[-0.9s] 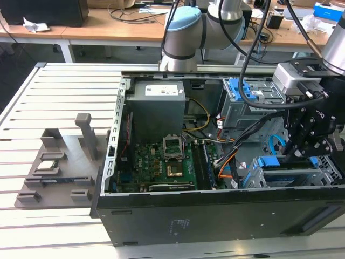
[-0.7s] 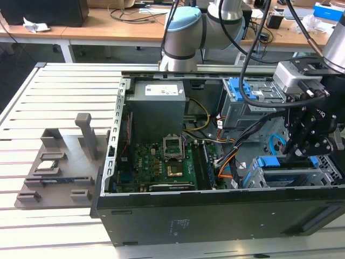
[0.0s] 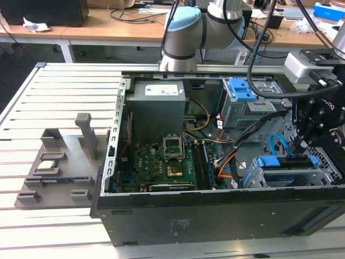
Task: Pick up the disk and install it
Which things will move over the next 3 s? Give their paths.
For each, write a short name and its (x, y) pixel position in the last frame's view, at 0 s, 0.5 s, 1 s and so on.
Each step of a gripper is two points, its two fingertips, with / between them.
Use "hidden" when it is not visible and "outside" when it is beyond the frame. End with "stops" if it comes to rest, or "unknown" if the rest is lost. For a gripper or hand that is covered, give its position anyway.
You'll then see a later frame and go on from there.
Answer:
black robot gripper: (294, 154)/(291, 149) (293, 156)/(290, 152) (294, 156)/(291, 151) (298, 151)/(295, 147) (301, 147)/(298, 142) (305, 142)/(301, 137) (307, 139)/(303, 134)

